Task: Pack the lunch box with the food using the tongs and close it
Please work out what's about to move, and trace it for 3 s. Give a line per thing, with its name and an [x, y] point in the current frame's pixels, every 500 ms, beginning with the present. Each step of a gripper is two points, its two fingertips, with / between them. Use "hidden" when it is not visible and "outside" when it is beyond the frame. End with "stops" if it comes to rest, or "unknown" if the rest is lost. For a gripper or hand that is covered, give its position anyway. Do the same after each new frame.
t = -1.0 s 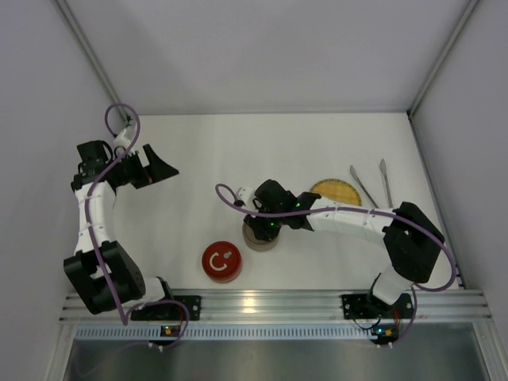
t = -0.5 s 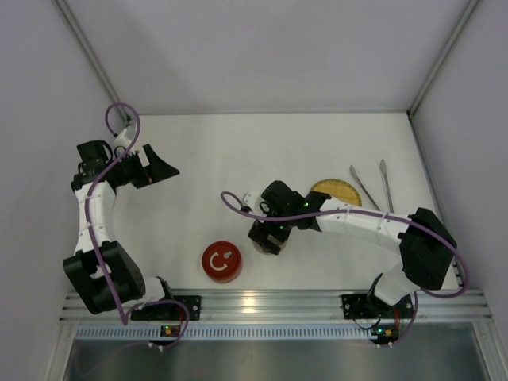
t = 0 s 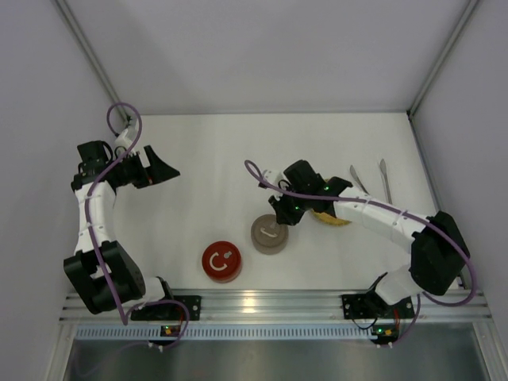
round taupe lidded container: [269, 234] [269, 234] [269, 234] [269, 234] [269, 236] [267, 249] [267, 256]
robot's left gripper: [163, 177]/[179, 172] [164, 178]/[179, 173] [165, 180]/[180, 175] [164, 189]/[181, 189] [165, 194]/[181, 195] stops
robot's right gripper: [277, 222]/[278, 221] [273, 230]/[274, 228] [270, 244]/[272, 240] [266, 224]/[273, 207] [264, 223]/[270, 212] [272, 235]/[273, 231] [278, 225]/[288, 208]

